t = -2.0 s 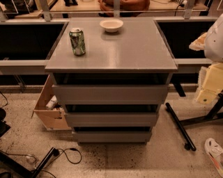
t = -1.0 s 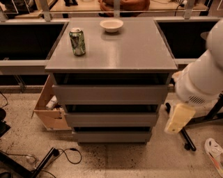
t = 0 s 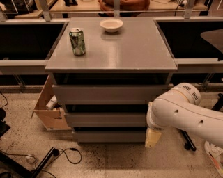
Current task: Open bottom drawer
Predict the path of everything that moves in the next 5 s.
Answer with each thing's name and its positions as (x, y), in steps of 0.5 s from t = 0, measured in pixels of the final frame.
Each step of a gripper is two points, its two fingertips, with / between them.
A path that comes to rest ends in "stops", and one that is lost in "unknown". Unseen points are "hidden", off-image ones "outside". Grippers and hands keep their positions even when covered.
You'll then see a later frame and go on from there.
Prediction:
robot gripper with yellow fingers: (150, 103)/(149, 146) (147, 109)/(146, 151) (138, 123)/(138, 164) (139, 128)/(140, 165) (141, 126)/(143, 160) (143, 126)/(145, 159) (149, 127)/(151, 156) (148, 127)/(151, 157) (145, 131)/(148, 160) (141, 135)/(144, 164) (139, 133)/(142, 161)

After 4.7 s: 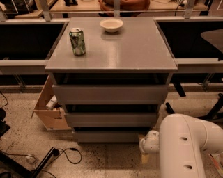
gray drawer: (112, 134) (112, 134) (112, 134) (112, 134) (112, 135) (112, 137) (112, 140) stops
robot gripper with yellow fingers: (140, 135)/(144, 163) (138, 133)/(141, 160) (134, 130)/(138, 156) (131, 130)/(134, 151) (131, 133)/(133, 142) (134, 139)/(135, 146) (136, 145)/(137, 151) (137, 145)/(138, 151) (137, 146)/(139, 152) (138, 146)/(139, 153) (139, 147)/(140, 154)

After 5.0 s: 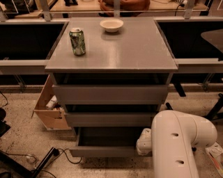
gray drawer: (112, 141) (112, 142) (113, 143) (113, 144) (112, 144) (112, 145) (112, 146) stops
robot gripper with yellow fingers: (139, 147)/(140, 154) (140, 149)/(142, 155) (141, 150)/(143, 157) (142, 151)/(144, 158) (142, 153)/(144, 159) (143, 154)/(145, 160) (144, 155)/(146, 162) (145, 157)/(146, 164) (145, 157)/(146, 164) (145, 155)/(147, 166) (145, 150)/(148, 173)

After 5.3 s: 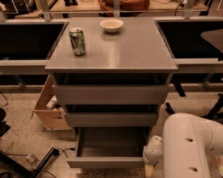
gray drawer: (112, 147) (112, 148) (112, 149) (112, 153) (112, 155) (112, 156) (112, 157) (112, 158) stops
robot gripper with yellow fingers: (145, 147)/(148, 177) (142, 150)/(146, 177) (140, 153)/(144, 177) (140, 158)/(145, 177) (141, 159)/(145, 177) (142, 161)/(147, 177) (143, 162)/(147, 177) (145, 164)/(149, 177) (146, 165)/(150, 177) (146, 165)/(150, 177) (145, 163)/(150, 177)

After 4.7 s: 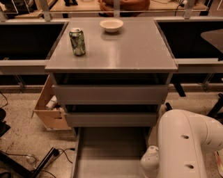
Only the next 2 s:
robot gripper with yellow fingers: (146, 164)/(150, 177) (145, 162)/(150, 177) (149, 162)/(154, 177) (153, 163)/(158, 177) outside

